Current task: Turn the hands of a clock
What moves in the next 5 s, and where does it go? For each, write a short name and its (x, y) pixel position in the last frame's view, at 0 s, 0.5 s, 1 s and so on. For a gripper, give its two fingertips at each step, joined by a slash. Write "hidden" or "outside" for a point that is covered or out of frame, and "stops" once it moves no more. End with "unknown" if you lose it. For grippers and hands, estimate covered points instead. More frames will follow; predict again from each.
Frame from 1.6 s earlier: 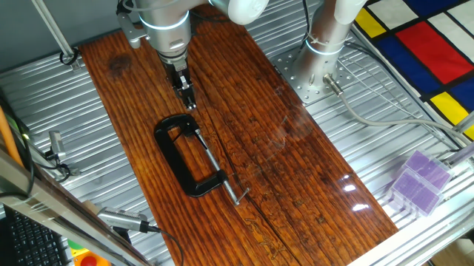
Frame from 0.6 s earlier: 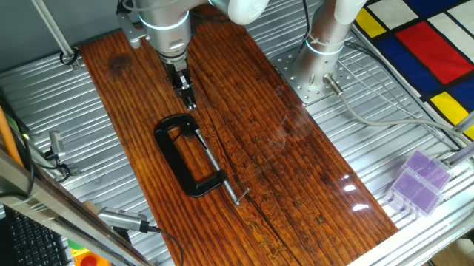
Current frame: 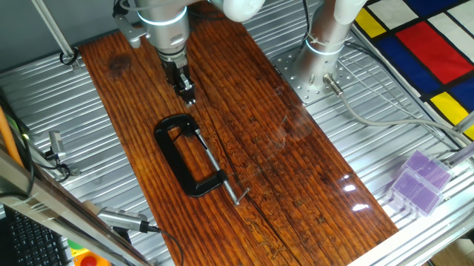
gripper: (189, 105)/(177, 89) (185, 100)/(181, 96) (183, 98)/(183, 98) (183, 99)/(183, 99) (186, 111)/(186, 111) (192, 131)/(192, 131) (195, 134)/(195, 134) stops

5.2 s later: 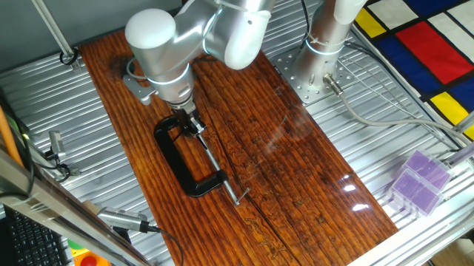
gripper: (195, 134)/(195, 134) (199, 135)/(199, 135) (203, 136)/(203, 136) (206, 139)/(206, 139) (206, 142)/(206, 142) stops

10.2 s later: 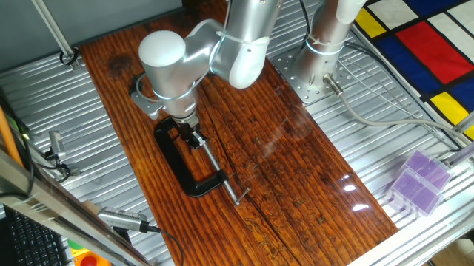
black clock hand: (190, 141) (188, 141) (186, 140) (185, 139) (184, 139) (183, 138) (182, 137) (182, 136) stops
gripper: (195, 147)/(195, 147) (193, 146)/(193, 146) (191, 144)/(191, 144) (189, 143)/(189, 143) (187, 141)/(187, 141) (186, 140)/(186, 140) (184, 139)/(184, 139) (183, 139)/(183, 139) stops

